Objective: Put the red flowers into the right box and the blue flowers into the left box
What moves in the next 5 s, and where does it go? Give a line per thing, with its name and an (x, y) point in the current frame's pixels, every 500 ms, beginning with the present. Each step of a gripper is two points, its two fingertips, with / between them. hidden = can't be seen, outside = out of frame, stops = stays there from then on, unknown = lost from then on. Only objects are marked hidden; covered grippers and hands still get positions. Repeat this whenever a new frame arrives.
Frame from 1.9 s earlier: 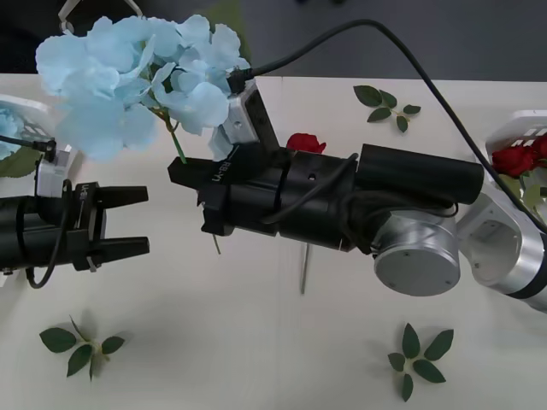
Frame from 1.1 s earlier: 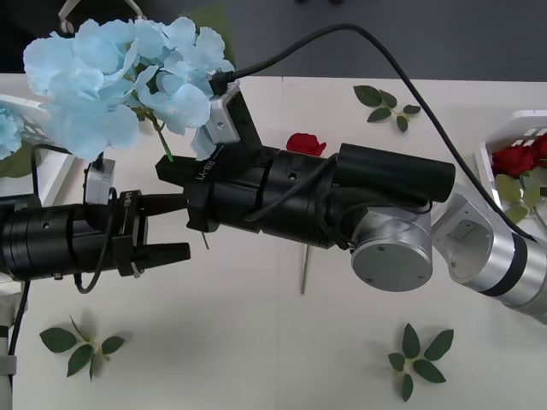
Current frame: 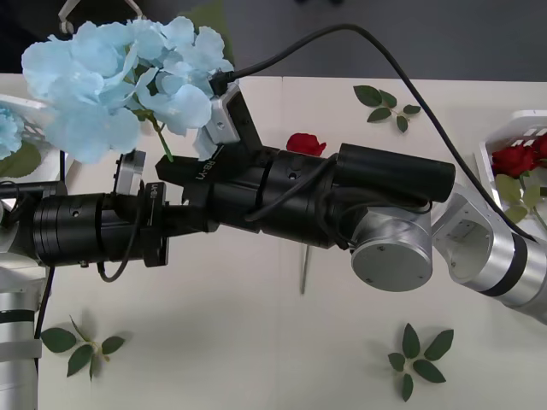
blue hydrangea flower: (133, 97) (134, 99) (141, 79) (109, 79) (31, 96) (13, 232) hidden hidden hidden hidden hidden
robot's left gripper: (212, 219)/(212, 215) (212, 217)/(212, 217) (212, 217)/(212, 217) (197, 210)/(197, 210) (104, 217)/(104, 217) (12, 217)/(12, 217) outside outside outside outside outside
robot's right gripper: (159, 162)/(159, 162) (159, 162)/(159, 162) (148, 173)/(169, 151) (136, 187)/(179, 142) (145, 175)/(188, 132) (246, 173)/(281, 140) (274, 193)/(314, 177) (276, 202)/(322, 201) (293, 204)/(336, 216) (294, 213)/(336, 224) (290, 220)/(331, 232)

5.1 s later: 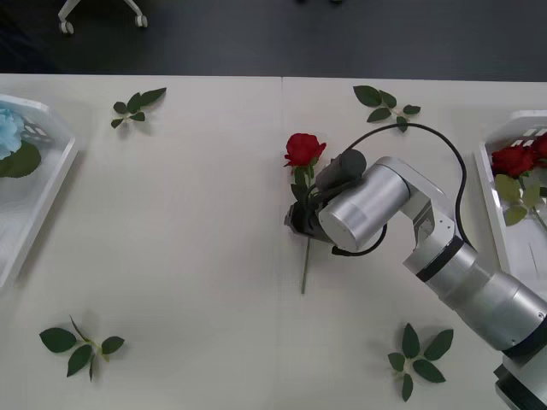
red rose: (306, 195) (306, 195) (336, 203) (435, 161) (532, 141) hidden hidden hidden hidden hidden hidden
robot's left gripper: outside outside (52, 196)/(14, 196) (76, 216)/(52, 184) (84, 233)/(75, 182) (92, 237)/(85, 185) stops
robot's right gripper: (289, 220)/(330, 232) (302, 219)/(324, 224) (336, 230)/(336, 230) (432, 192)/(433, 192) (539, 177)/(539, 177) outside outside outside outside outside (493, 166)/(543, 151)

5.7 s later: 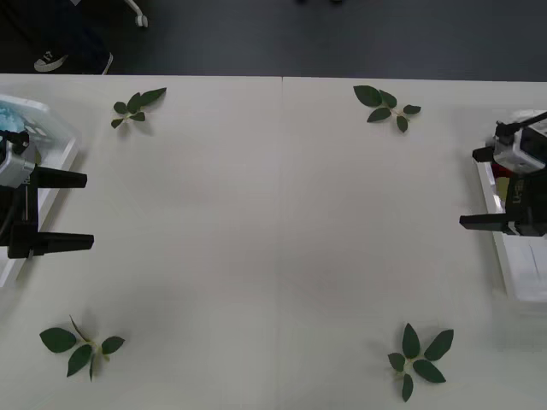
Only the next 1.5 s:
robot's right gripper: (464, 217)/(476, 159) (464, 264)/(472, 212) (452, 257)/(461, 205) (442, 263)/(450, 215)

